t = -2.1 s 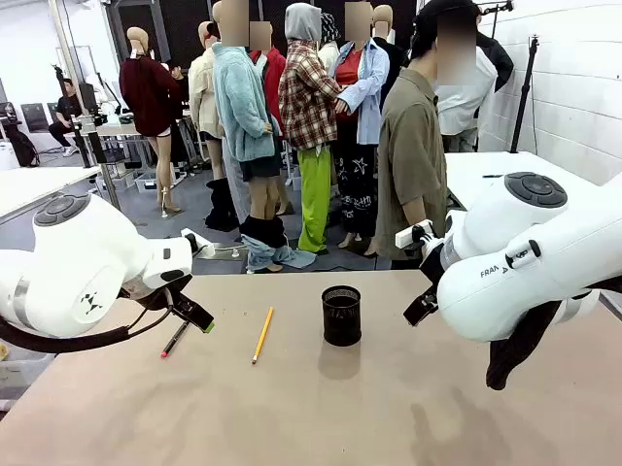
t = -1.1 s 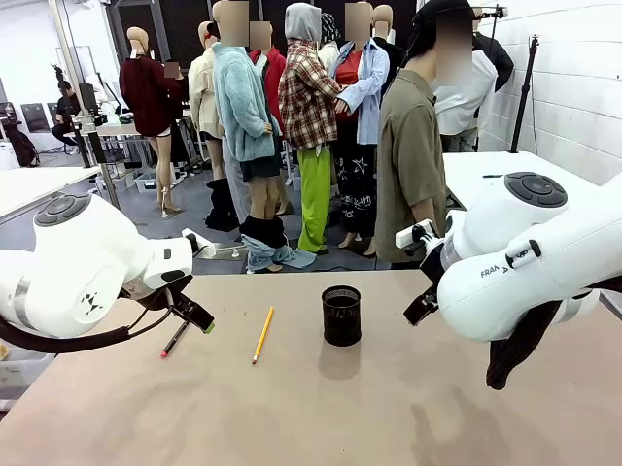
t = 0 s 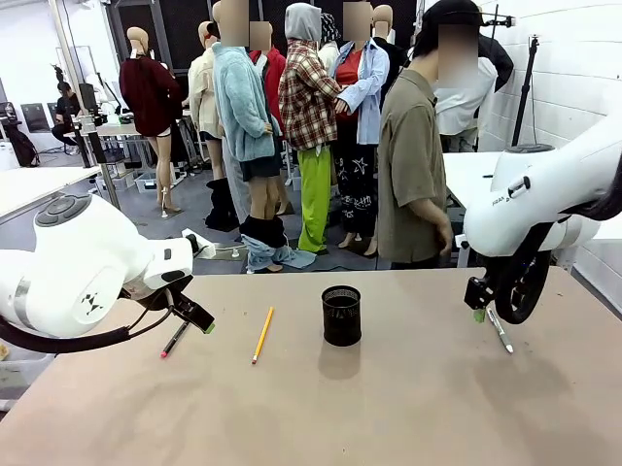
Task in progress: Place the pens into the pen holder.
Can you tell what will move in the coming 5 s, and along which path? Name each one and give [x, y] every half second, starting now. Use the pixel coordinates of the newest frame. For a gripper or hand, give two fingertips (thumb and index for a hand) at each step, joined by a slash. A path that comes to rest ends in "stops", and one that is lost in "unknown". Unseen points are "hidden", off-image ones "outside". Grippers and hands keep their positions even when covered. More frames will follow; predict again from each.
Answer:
white pen with grey grip: [500, 331] [500, 331] [499, 331] [492, 328] [455, 310] [397, 268] [348, 256] [330, 267] [329, 277] [334, 290] [337, 307]
hand on the left: [450, 248]/[443, 255] outside outside outside [511, 152]/[518, 155] outside outside outside outside outside outside
robot's right gripper: [516, 310]/[479, 321] [519, 327]/[481, 334] [511, 331]/[489, 335] [500, 333]/[495, 334] [457, 314]/[454, 316] [391, 261]/[390, 263] [344, 256]/[343, 258] [326, 267]/[325, 269] [327, 278]/[327, 280] [333, 281]/[331, 287] [376, 262]/[368, 276]

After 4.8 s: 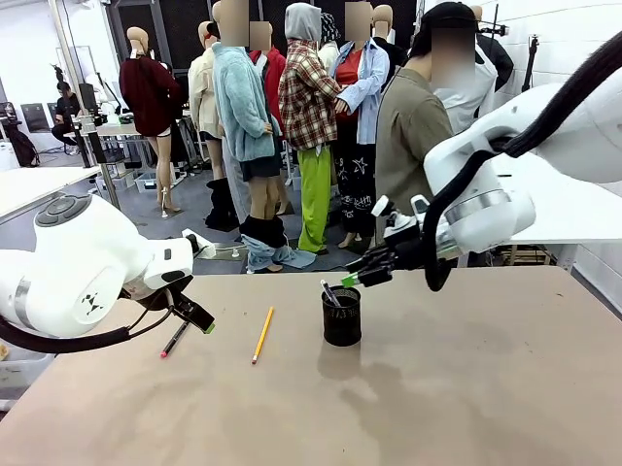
black pen with red end: [178, 336] [178, 336] [178, 336] [178, 336] [178, 336] [178, 336] [178, 336] [178, 336] [178, 337] [191, 324] [227, 296]
shorter yellow pencil: hidden hidden [472, 170] [475, 173] [462, 179] [419, 192] [393, 209] [383, 227] [378, 234] [375, 232] [377, 237]
dark blue pen with white end: [498, 176] hidden [477, 161] [474, 170] [456, 178] [418, 192] [394, 210] [384, 230] [380, 237] stops
hand on the left: outside outside [480, 157]/[482, 162] [480, 166]/[483, 171] [444, 184]/[446, 190] [384, 214]/[385, 223] [331, 249]/[327, 256] outside outside outside outside
hand on the right: outside outside [475, 169]/[470, 176] [476, 172]/[472, 179] [463, 177]/[463, 184] [416, 192]/[421, 198] [390, 210]/[392, 216] [383, 228]/[380, 234] [382, 237]/[374, 238] [374, 232]/[370, 237] [375, 231]/[372, 242]
robot's left gripper: [210, 329]/[181, 310] [210, 329]/[181, 310] [210, 329]/[181, 310] [210, 329]/[181, 310] [204, 326]/[174, 310] [196, 319]/[164, 313] [195, 334]/[162, 330] [191, 340]/[167, 337] [181, 342]/[172, 341] [189, 335]/[185, 334] [220, 301]/[217, 299]
robot's right gripper: [347, 272]/[343, 283] [449, 252]/[433, 265] [543, 295]/[518, 306] [559, 290]/[529, 298] stops

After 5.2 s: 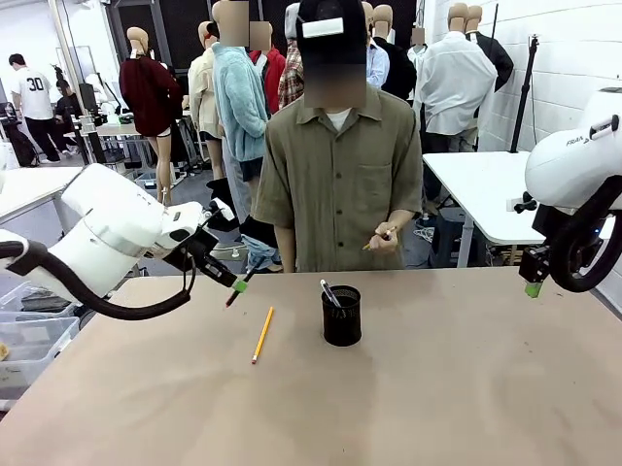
black pen with red end: [245, 282] [263, 287] [206, 279] [216, 264] [225, 249] [249, 244] [294, 254] [339, 264] [343, 284] [347, 305] [342, 314]
shorter yellow pencil: [378, 240] [361, 242] [340, 272] [342, 285] [343, 297] [344, 305] [344, 305] [344, 305] [344, 305] [344, 305] [350, 301]
dark blue pen with white end: [382, 239] [361, 245] [340, 276] [341, 291] [342, 306] [342, 315] stops
hand on the right: [378, 231]/[373, 243] [356, 223]/[354, 238] [325, 258]/[330, 270] outside outside outside outside outside outside outside outside
robot's left gripper: [242, 289]/[240, 287] [260, 296]/[259, 293] [221, 287]/[221, 285] [100, 307]/[99, 304] [163, 266]/[163, 263] [276, 230]/[275, 227] [333, 266]/[332, 264] [339, 270]/[338, 268] [352, 290]/[351, 287] [347, 292]/[345, 285] [328, 277]/[322, 261]

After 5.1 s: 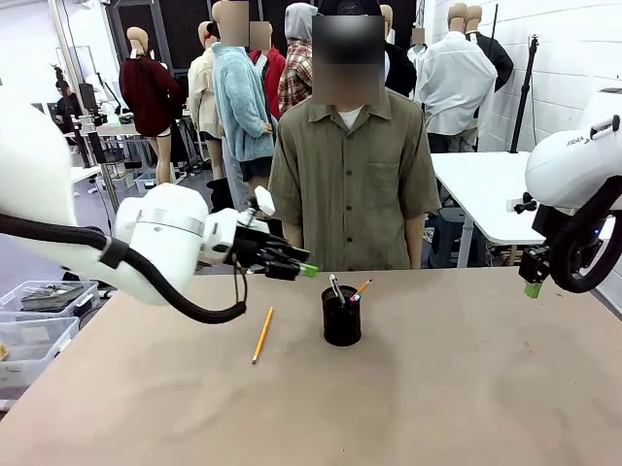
long yellow pencil: [262, 335] [262, 335] [262, 335] [262, 335] [262, 335] [262, 335] [262, 335] [262, 336] [263, 321] [276, 292] [298, 260]
robot's left gripper: [316, 272]/[309, 256] [261, 275]/[246, 263] [255, 309]/[236, 301] [260, 305]/[238, 297] [283, 324]/[260, 316] [279, 331]/[256, 324] [275, 337]/[254, 331] [268, 334]/[263, 332] [270, 323]/[268, 322] [273, 288]/[271, 288] [309, 239]/[308, 238]

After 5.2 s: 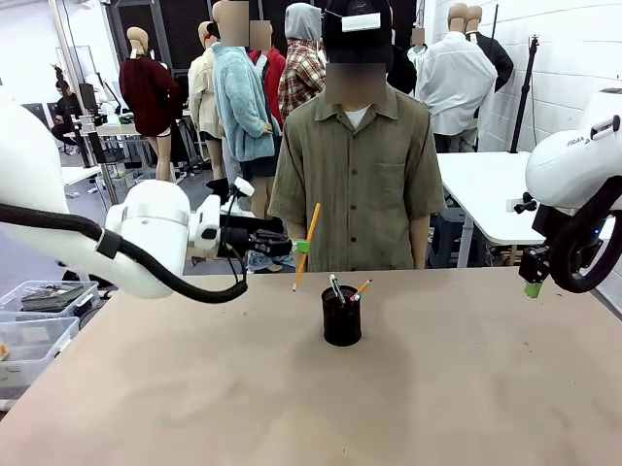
long yellow pencil: [306, 248] [329, 248] [342, 249] [346, 262] [350, 274] [355, 285] [357, 290] stops
robot's left gripper: [308, 246]/[308, 245] [331, 247]/[330, 246] [346, 249]/[345, 248] [347, 261]/[346, 260] [345, 269]/[344, 268] [346, 275]/[343, 271] [331, 269]/[322, 258] [265, 262]/[253, 252] [207, 334]/[194, 322] [191, 296]/[169, 281] [205, 299]/[176, 284]

